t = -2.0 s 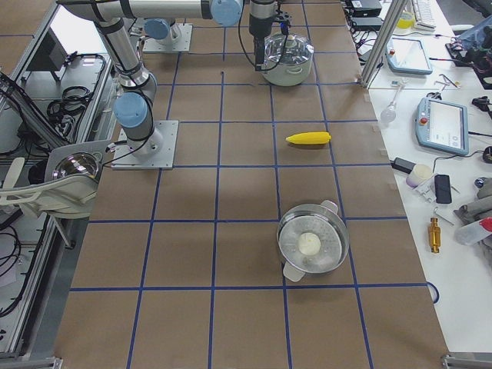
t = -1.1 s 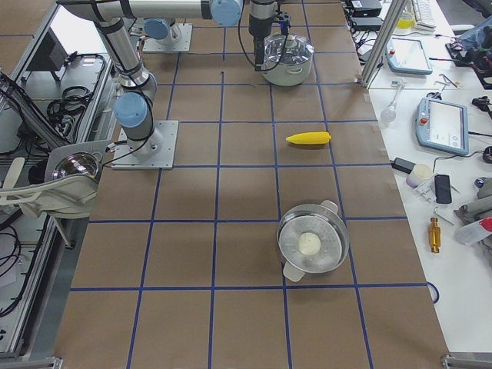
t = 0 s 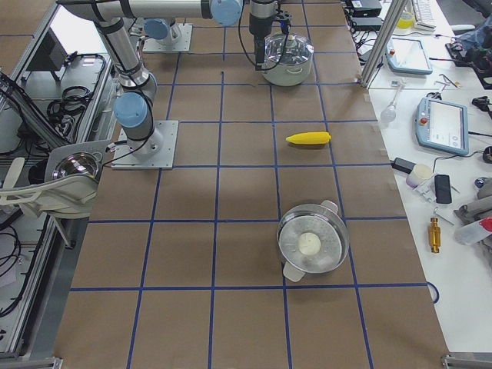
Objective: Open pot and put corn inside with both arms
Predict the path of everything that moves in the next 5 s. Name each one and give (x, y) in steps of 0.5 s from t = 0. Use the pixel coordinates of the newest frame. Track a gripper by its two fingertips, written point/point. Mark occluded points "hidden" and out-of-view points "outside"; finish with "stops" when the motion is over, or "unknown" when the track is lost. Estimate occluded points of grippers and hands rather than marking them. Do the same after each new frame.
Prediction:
yellow corn cob: (309, 138) (309, 138) (309, 138) (309, 138) (309, 138) (309, 138) (309, 138) (309, 138) (309, 138) (311, 137) (315, 125)
glass pot lid: (288, 48) (288, 48) (288, 48) (288, 48) (288, 48) (288, 48) (288, 48) (288, 48) (288, 48) (288, 45) (286, 33)
robot's left gripper: outside outside outside outside (287, 5)/(288, 15) (289, 24)/(291, 34) (287, 32)/(289, 42) (287, 35)/(289, 45) (289, 38)/(290, 46) (288, 39)/(289, 45) (288, 23)/(289, 28)
robot's right gripper: (257, 55)/(258, 69) (257, 55)/(258, 69) (257, 54)/(258, 69) (259, 57)/(260, 71) (270, 70)/(270, 85) (290, 92)/(289, 107) (301, 105)/(301, 121) (303, 119)/(305, 135) (306, 128)/(308, 144) (306, 136)/(307, 143) (313, 130)/(314, 136)

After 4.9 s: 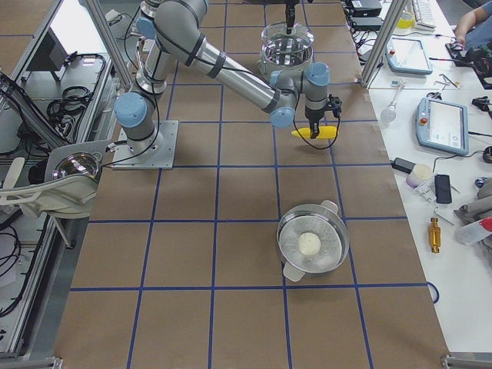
yellow corn cob: (315, 133) (314, 99) (309, 68) (299, 42) (298, 43) (297, 45) (290, 49) (286, 55) (288, 61) stops
glass pot lid: (288, 36) (283, 22) (278, 14) (271, 18) (270, 21) (269, 23) (268, 25) stops
robot's left gripper: (288, 29)/(289, 35) (287, 6)/(287, 11) (282, 5)/(282, 10) (273, 11)/(274, 15) (271, 14)/(271, 18) (270, 15)/(270, 19) (269, 17)/(270, 21) (269, 14)/(270, 20) outside/(272, 2) outside outside
robot's right gripper: (312, 133)/(313, 138) (313, 116)/(314, 121) (307, 64)/(306, 69) (297, 42)/(296, 46) (292, 43)/(293, 47) (293, 48)/(295, 51) (286, 52)/(287, 56) (282, 52)/(283, 58) (285, 38)/(288, 49) (291, 38)/(290, 50) (285, 51)/(283, 65)

